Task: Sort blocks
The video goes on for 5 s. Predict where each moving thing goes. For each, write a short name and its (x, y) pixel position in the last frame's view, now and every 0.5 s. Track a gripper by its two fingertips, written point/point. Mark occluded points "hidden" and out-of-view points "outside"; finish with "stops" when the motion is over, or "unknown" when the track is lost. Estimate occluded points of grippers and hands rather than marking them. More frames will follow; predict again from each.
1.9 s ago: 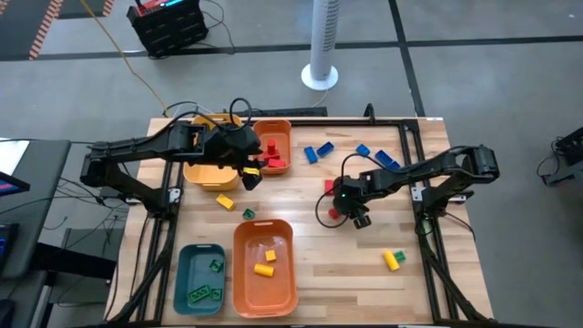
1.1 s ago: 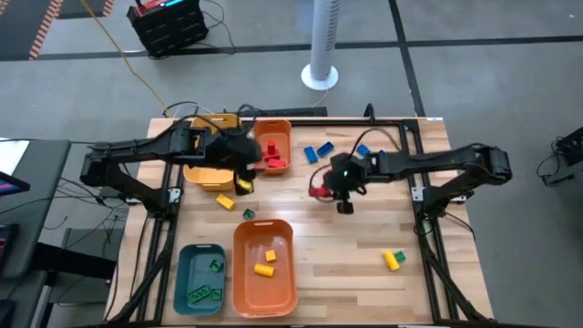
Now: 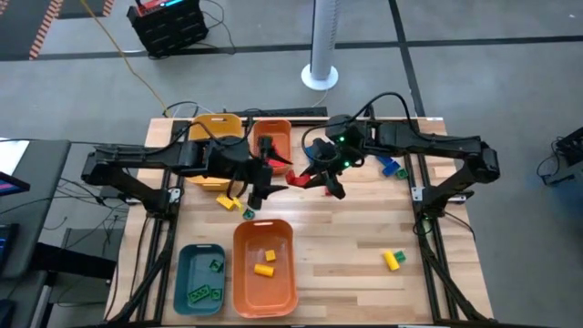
red arch block: (298, 179) (298, 184) (300, 187) (301, 188) (301, 185) (296, 175) (282, 152) (273, 142) (273, 144) (274, 150) (274, 155)
robot's left gripper: (293, 165)/(289, 186) (301, 173)/(296, 193) (303, 175)/(297, 189) (302, 182)/(298, 190) (302, 182)/(298, 191) (296, 171)/(294, 180) (282, 140)/(283, 148) (271, 128)/(275, 134) (272, 146)/(274, 152) (273, 154)/(274, 161) (270, 158)/(272, 166)
robot's right gripper: (304, 187)/(302, 180) (305, 192)/(303, 185) (308, 196)/(305, 190) (308, 191)/(306, 186) (308, 186)/(305, 175) (318, 149)/(319, 136) (332, 142)/(337, 127) (315, 162)/(321, 146) (317, 157)/(323, 141) stops

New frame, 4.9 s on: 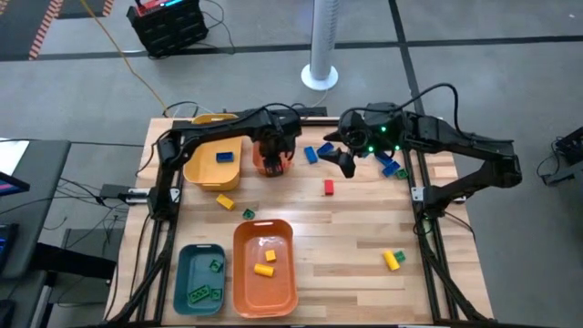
robot's left gripper: (270, 158)/(272, 165) (269, 159)/(271, 168) (278, 155)/(281, 165) (277, 153)/(281, 165) (271, 148)/(276, 158) (269, 146)/(276, 154) (259, 135)/(265, 145) (257, 136)/(263, 146) (255, 138)/(260, 150) (260, 139)/(265, 151) (259, 144)/(264, 155)
robot's right gripper: (319, 155)/(325, 138) (319, 156)/(325, 139) (318, 165)/(324, 148) (316, 174)/(320, 157) (329, 189)/(335, 174) (323, 191)/(335, 182) (321, 195)/(335, 189) (321, 197)/(333, 191) (321, 183)/(324, 180) (321, 182)/(323, 177) (325, 197)/(319, 185)

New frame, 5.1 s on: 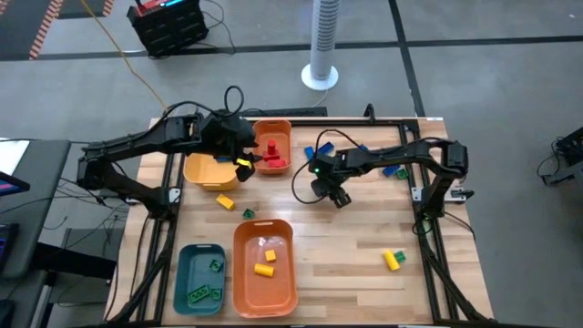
small red block: hidden hidden hidden hidden hidden (304, 174) (297, 171) (289, 168) (291, 171) (291, 174) (291, 179)
robot's left gripper: (259, 146)/(263, 157) (259, 152)/(263, 163) (259, 154)/(263, 166) (258, 156)/(262, 167) (258, 155)/(262, 167) (258, 153)/(261, 165) (266, 149)/(266, 167) (287, 161)/(284, 179) (296, 166)/(291, 184) (296, 169)/(292, 182) (296, 175)/(293, 183)
robot's right gripper: (325, 196)/(319, 184) (325, 190)/(318, 179) (327, 190)/(319, 181) (325, 194)/(318, 186) (320, 195)/(317, 191) (304, 176)/(302, 171) (298, 166)/(296, 162) (293, 173)/(291, 170) (296, 176)/(293, 174) (295, 179)/(293, 176) (295, 182)/(290, 178)

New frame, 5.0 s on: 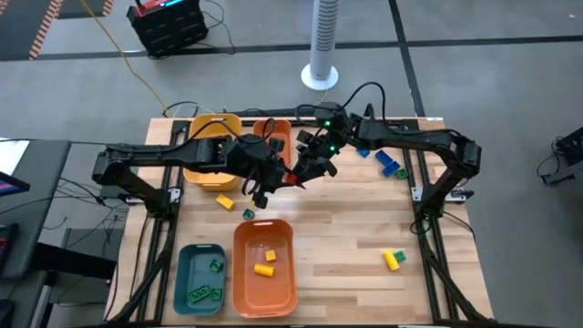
small red block: (291, 179) (277, 152) (270, 136) (269, 137) (271, 139) (276, 139) stops
robot's left gripper: (296, 175)/(293, 183) (276, 141)/(277, 148) (263, 128)/(266, 132) (256, 130)/(260, 134) (256, 133)/(259, 139) (253, 132)/(257, 142) (241, 178)/(235, 190) (232, 202)/(223, 211) (243, 202)/(233, 212) (236, 201)/(225, 209) (230, 200)/(220, 208)
robot's right gripper: (295, 182)/(290, 178) (310, 138)/(312, 130) (310, 154)/(313, 143) stops

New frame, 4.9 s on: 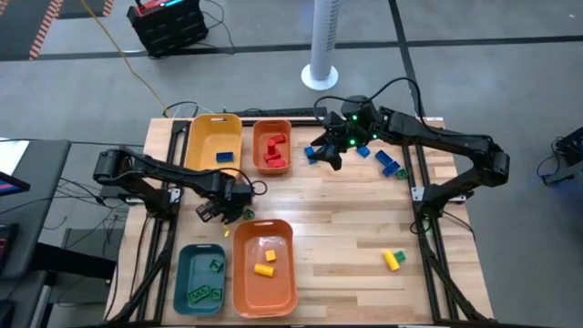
yellow rectangular block: hidden hidden hidden hidden hidden (265, 242) (275, 267) (280, 288) stops
robot's left gripper: (231, 200)/(221, 207) (230, 202)/(220, 210) (228, 202)/(223, 207) (246, 193)/(241, 199) (262, 201)/(258, 210) (271, 248)/(269, 256) (271, 261)/(273, 270) (275, 246)/(279, 260) (288, 197)/(295, 211) (299, 157)/(301, 170) (293, 138)/(294, 151)
robot's right gripper: (308, 158)/(311, 145) (308, 157)/(311, 145) (308, 158)/(311, 146) (308, 158)/(311, 147) (313, 159)/(318, 147) (314, 152)/(319, 141) (318, 153)/(322, 141) (332, 153)/(334, 139) (349, 145)/(356, 133) (364, 151)/(377, 146) (372, 155)/(386, 149)

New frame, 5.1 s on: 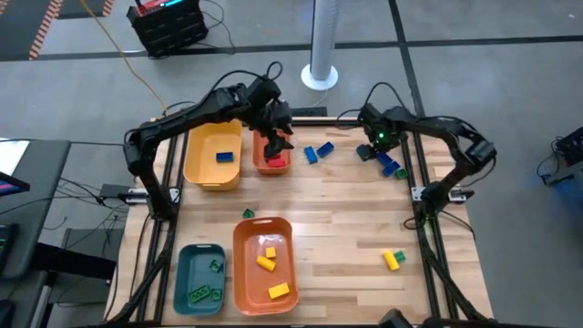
long blue block: (383, 158) (383, 159) (373, 159) (354, 147) (334, 134) (323, 133) (314, 131) (288, 134) (249, 144) (218, 155) (215, 171)
robot's left gripper: (293, 136)/(293, 149) (290, 137)/(290, 150) (291, 138)/(290, 151) (313, 140)/(311, 152) (323, 133)/(321, 145) (326, 134)/(326, 149) (326, 139)/(325, 146) (280, 127)/(284, 130) (230, 140)/(235, 144) (217, 155)/(223, 159) (216, 145)/(227, 153)
robot's right gripper: (373, 157)/(386, 150) (374, 163)/(386, 156) (369, 162)/(373, 160) (334, 130)/(337, 126) (329, 131)/(331, 127) (318, 136)/(320, 131) (316, 141)/(319, 134) (345, 142)/(354, 130) (341, 152)/(348, 139) (340, 160)/(347, 148) (340, 158)/(348, 146)

